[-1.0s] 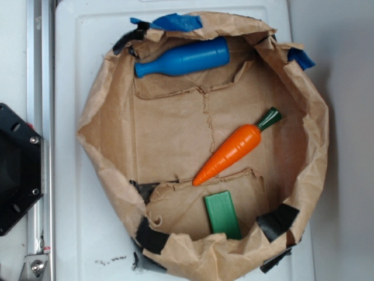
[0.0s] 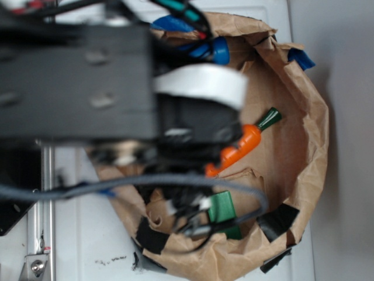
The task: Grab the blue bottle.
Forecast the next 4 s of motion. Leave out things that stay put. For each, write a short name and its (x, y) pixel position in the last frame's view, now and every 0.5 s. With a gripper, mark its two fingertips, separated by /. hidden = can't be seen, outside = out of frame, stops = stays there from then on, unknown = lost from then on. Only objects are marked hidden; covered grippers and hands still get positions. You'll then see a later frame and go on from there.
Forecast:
blue plastic bottle: (185, 59) hidden (186, 59) (186, 60) (190, 64) (185, 82) (189, 83) (181, 100) (178, 145)
robot's right gripper: (171, 98)/(188, 169) (192, 85)/(219, 140) (191, 70)/(216, 119) (178, 41)/(202, 90) (185, 37)/(204, 86) (195, 49)/(206, 97) (196, 54)/(205, 96) (195, 69)/(199, 109) (203, 112)/(200, 164)

